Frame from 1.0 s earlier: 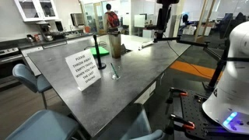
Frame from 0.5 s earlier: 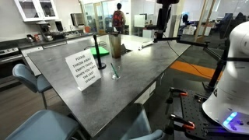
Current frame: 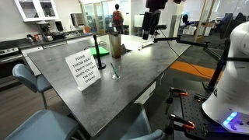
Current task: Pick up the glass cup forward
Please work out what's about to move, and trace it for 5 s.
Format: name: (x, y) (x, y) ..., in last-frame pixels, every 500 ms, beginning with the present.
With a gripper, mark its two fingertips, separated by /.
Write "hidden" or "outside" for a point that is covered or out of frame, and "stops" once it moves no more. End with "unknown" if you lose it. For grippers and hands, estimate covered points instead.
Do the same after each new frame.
clear glass cup: (115, 72) (115, 72) (115, 72) (115, 72) (115, 72) (115, 72) (115, 73) (117, 72) (120, 71) (124, 71) (131, 71)
green pen: (114, 70) (114, 70) (114, 70) (114, 70) (114, 70) (114, 70) (114, 71) (116, 71) (119, 70) (124, 69) (130, 69)
gripper: (150, 35)/(145, 39) (140, 41)/(133, 44) (134, 49)/(127, 54) (125, 59)/(119, 65) (117, 64)/(111, 69) (115, 68)/(109, 74) (113, 70)/(110, 73) (112, 72)/(112, 72) (112, 72)/(112, 72) (123, 67)/(123, 68) (131, 68)/(131, 68)

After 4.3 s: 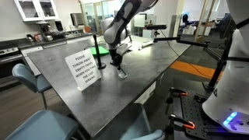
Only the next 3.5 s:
clear glass cup: (122, 71) (129, 71) (135, 71) (141, 71) (141, 73) stops
green pen: (121, 69) (128, 69) (135, 69) (140, 69) (140, 71) stops
gripper: (119, 69)/(119, 70) (129, 67)/(128, 67) (136, 69)/(136, 69) (139, 69)/(139, 69) (138, 72)/(138, 72) (139, 71)/(137, 72) (142, 65)/(137, 68) (144, 53)/(138, 58)

